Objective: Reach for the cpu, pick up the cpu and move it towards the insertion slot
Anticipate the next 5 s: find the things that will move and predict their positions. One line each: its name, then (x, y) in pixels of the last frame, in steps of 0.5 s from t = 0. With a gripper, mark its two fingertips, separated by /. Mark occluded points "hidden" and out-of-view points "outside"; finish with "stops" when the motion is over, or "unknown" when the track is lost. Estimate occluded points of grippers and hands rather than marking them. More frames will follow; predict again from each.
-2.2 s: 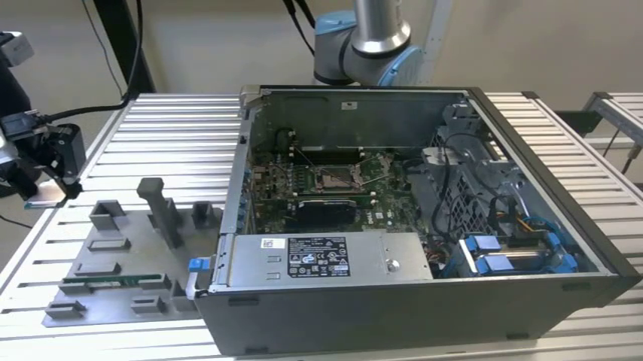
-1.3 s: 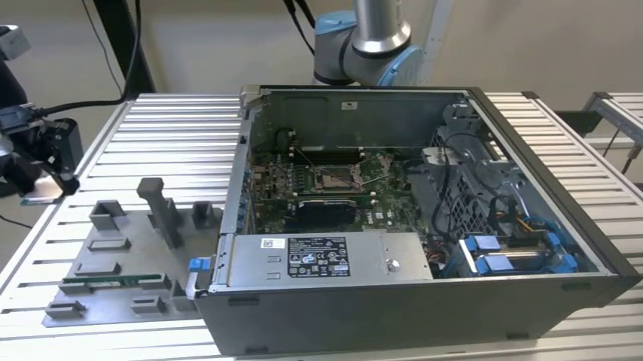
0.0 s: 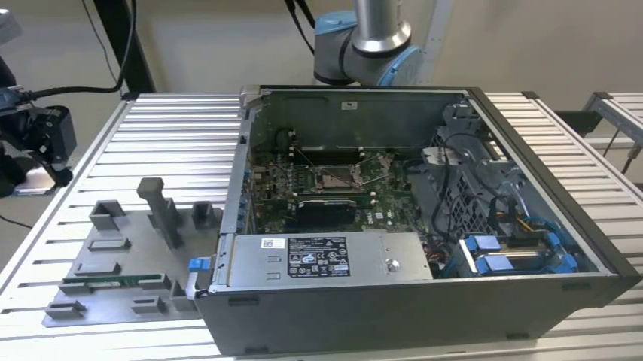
square silver CPU: (34, 183) (30, 179) (26, 174) (23, 171) (19, 167) (15, 161) (10, 154) (6, 148) stops
black two-finger gripper: (15, 183)/(61, 183) (11, 180)/(58, 179) (7, 174)/(54, 174) (4, 171)/(52, 171) (2, 167)/(48, 166) (0, 161)/(44, 160) (0, 154)/(39, 153) stops

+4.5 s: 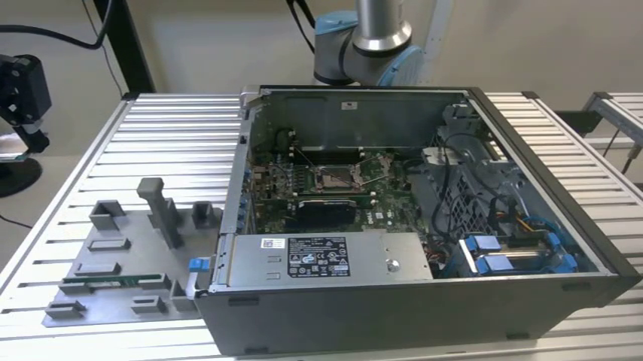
square silver CPU: (6, 148) (11, 148) (16, 148) (22, 148) (28, 148) (34, 147) (41, 147) (51, 147) (62, 147) (72, 146) (82, 146)
black two-finger gripper: (0, 149)/(35, 149) (0, 149)/(40, 149) (2, 149)/(46, 149) (5, 149)/(51, 149) (9, 149)/(57, 149) (13, 149)/(63, 148) (21, 149)/(70, 148) (31, 149)/(80, 148) (41, 148)/(89, 148) (51, 148)/(99, 147) (61, 148)/(108, 147)

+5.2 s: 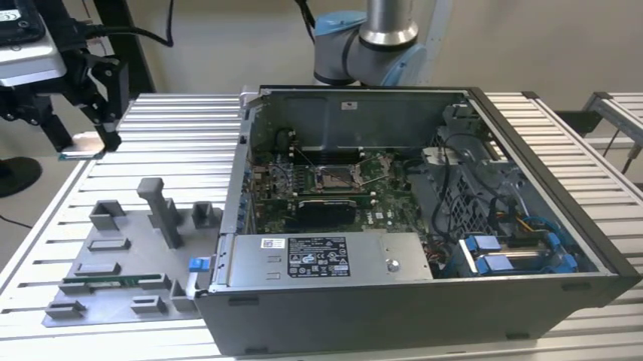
square silver CPU: (85, 146) (97, 146) (107, 145) (117, 145) (127, 145) (137, 145) (148, 144) (159, 144) (171, 144) (181, 144) (192, 143)
black two-finger gripper: (64, 148)/(111, 147) (76, 148)/(122, 147) (86, 147)/(132, 147) (96, 147)/(142, 147) (106, 147)/(152, 147) (116, 147)/(162, 147) (127, 147)/(172, 147) (138, 147)/(184, 146) (150, 146)/(195, 146) (160, 146)/(204, 146) (171, 146)/(215, 146)

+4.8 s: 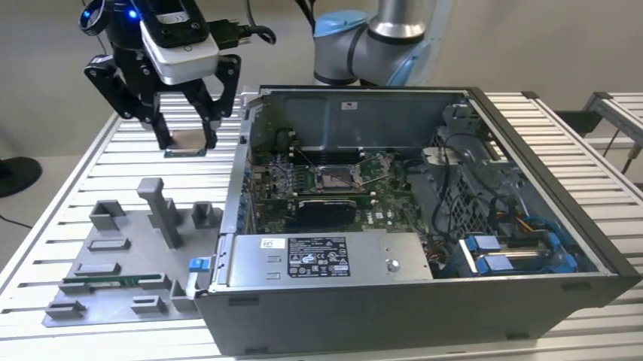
square silver CPU: (187, 143) (200, 143) (215, 142) (233, 142) (250, 142) (268, 141) (285, 141) (304, 140) (323, 139) (337, 139) (344, 139)
black two-finger gripper: (166, 146)/(210, 146) (178, 146)/(223, 146) (193, 145)/(238, 145) (211, 145)/(256, 145) (229, 145)/(273, 144) (246, 144)/(290, 144) (264, 144)/(307, 144) (283, 144)/(327, 143) (302, 143)/(345, 143) (316, 143)/(359, 143) (323, 143)/(366, 142)

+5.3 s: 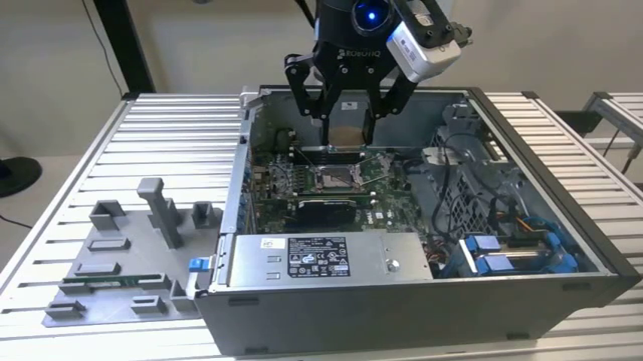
square silver CPU: (346, 138) (346, 138) (349, 138) (354, 138) (359, 138) (361, 136) (359, 129) (356, 123) (354, 116) (352, 110) (351, 104)
black two-finger gripper: (325, 143)/(368, 142) (325, 143)/(368, 142) (327, 143)/(371, 142) (333, 143)/(375, 142) (338, 143)/(380, 142) (340, 140)/(382, 139) (338, 134)/(379, 133) (336, 127)/(376, 127) (335, 121)/(373, 121) (333, 115)/(371, 115) (333, 109)/(369, 109)

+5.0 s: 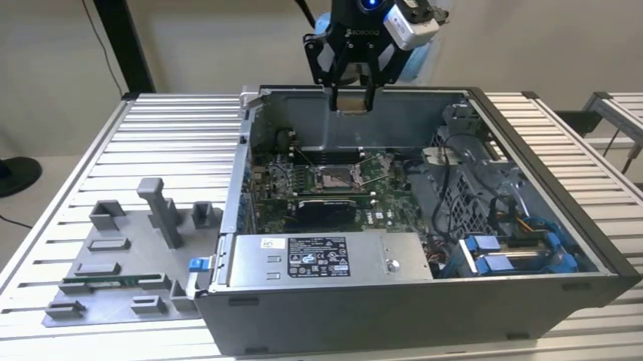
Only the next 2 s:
black two-finger gripper: (333, 109)/(369, 109) (331, 104)/(366, 104) (330, 100)/(364, 100) stops

